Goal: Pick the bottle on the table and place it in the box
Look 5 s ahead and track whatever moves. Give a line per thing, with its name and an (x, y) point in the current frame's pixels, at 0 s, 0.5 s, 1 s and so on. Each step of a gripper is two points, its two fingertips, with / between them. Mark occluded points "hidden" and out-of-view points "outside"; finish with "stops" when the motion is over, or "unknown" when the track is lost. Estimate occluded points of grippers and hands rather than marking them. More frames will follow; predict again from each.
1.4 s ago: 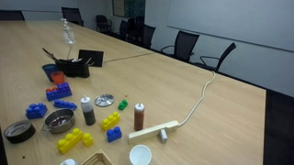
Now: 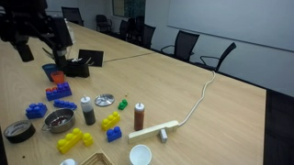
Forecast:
squeeze bottle with dark liquid: (88, 111) (88, 111) (88, 111) (88, 111) (88, 111) (88, 111) (90, 112) (92, 105) (96, 117) (102, 145) (100, 154)
black two-finger gripper: (28, 61)/(62, 67) (45, 70)/(74, 76) (61, 79)/(85, 84) (68, 90)/(91, 95) (70, 100)/(91, 104) (75, 104)/(91, 107) (81, 105)/(93, 107) (85, 99)/(96, 102) (89, 111)/(97, 117) (97, 135)/(101, 144) (96, 144)/(97, 153)

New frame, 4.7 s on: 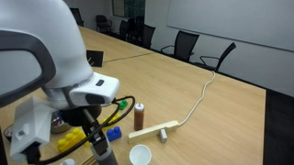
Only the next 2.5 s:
squeeze bottle with dark liquid: (105, 156) (97, 154) (93, 159) stops
black two-finger gripper: (100, 145)/(102, 154) (94, 144)/(94, 153) (90, 147)/(90, 156) (87, 147)/(90, 155) (87, 144)/(92, 151) (88, 139)/(93, 147)

